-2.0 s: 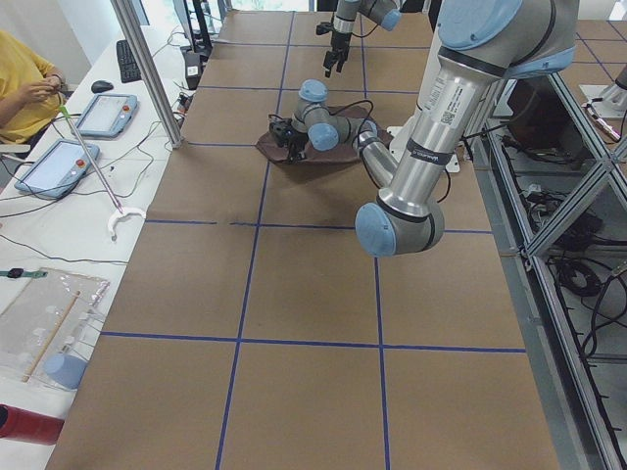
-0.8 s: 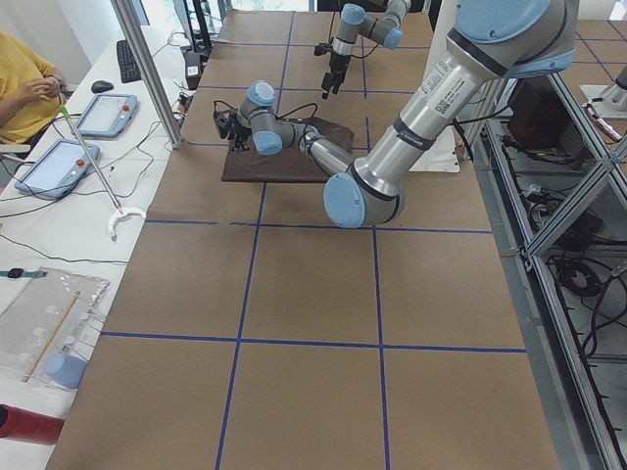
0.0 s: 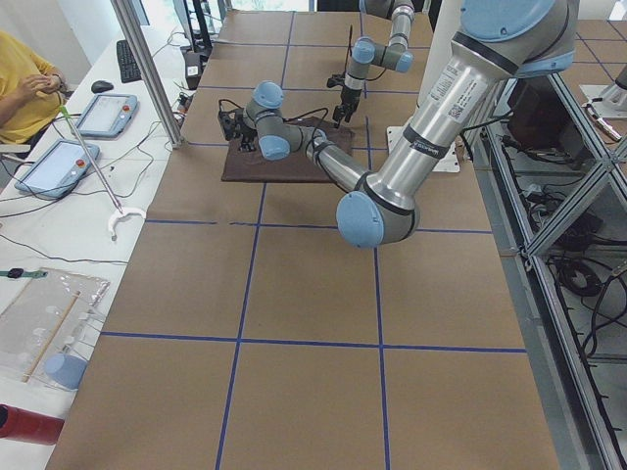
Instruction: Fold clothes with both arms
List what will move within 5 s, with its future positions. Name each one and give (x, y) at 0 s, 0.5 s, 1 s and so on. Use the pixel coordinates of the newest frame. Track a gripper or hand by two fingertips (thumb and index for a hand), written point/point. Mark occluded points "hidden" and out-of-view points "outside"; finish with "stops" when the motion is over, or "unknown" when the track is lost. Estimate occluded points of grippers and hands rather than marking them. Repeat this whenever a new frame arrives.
dark brown shirt: (289, 152) (289, 152) (289, 152) (289, 152) (290, 151) (294, 149) (299, 147) stops
robot's left gripper: (240, 149)/(236, 138) (240, 149)/(236, 138) (240, 149)/(236, 138) (240, 149)/(236, 138) (240, 149)/(236, 138) (242, 148)/(238, 137) (264, 148)/(258, 137) (322, 149)/(315, 139) (362, 167)/(354, 158) (368, 172)/(360, 164) (365, 175)/(358, 167)
robot's right gripper: (337, 129)/(347, 123) (340, 131)/(348, 126) (341, 131)/(348, 127) (342, 131)/(348, 127) (345, 130)/(347, 128) (346, 125)/(346, 125) (348, 119)/(348, 119) (355, 117)/(356, 117) stops

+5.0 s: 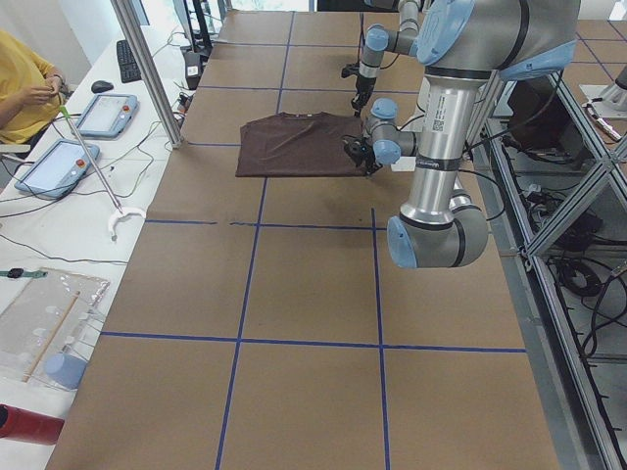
dark brown shirt: (302, 146) (304, 145) (307, 143) (308, 142) (302, 142) (296, 141) (293, 141) stops
robot's left gripper: (365, 175)/(358, 166) (365, 176)/(358, 168) (361, 172)/(361, 172) (366, 150)/(366, 150) (350, 134)/(349, 134) (315, 128)/(314, 128) (298, 132)/(298, 131) (288, 135)/(288, 135) (262, 155)/(261, 154) (243, 160)/(238, 146) (244, 171)/(242, 148)
robot's right gripper: (357, 117)/(357, 117) (357, 117)/(357, 117) (357, 117)/(357, 117) (366, 108)/(366, 108) (348, 93)/(348, 93) (318, 87)/(318, 87) (307, 86)/(307, 86) (300, 87)/(300, 87) (269, 104)/(270, 103) (238, 87)/(247, 80) (239, 63)/(247, 55)

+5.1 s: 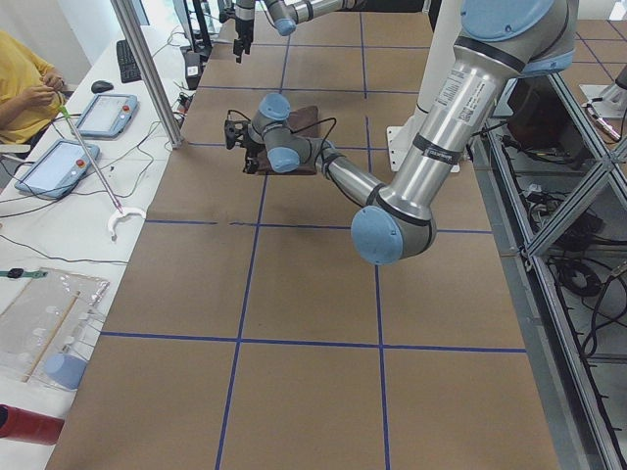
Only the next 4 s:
human hand on the left: (50, 88)/(55, 93) (51, 88)/(56, 94) outside outside outside (2, 46)/(3, 40) stops
robot's left gripper: (244, 176)/(244, 153) (218, 228)/(232, 204) (210, 265)/(232, 239) (257, 292)/(272, 262) (282, 305)/(294, 272) (285, 319)/(296, 286) (279, 316)/(288, 283) (275, 319)/(283, 286) (273, 321)/(281, 288)
robot's right gripper: (241, 54)/(248, 47) (249, 3)/outside outside outside (299, 13)/(298, 5) (304, 18)/(302, 11) stops

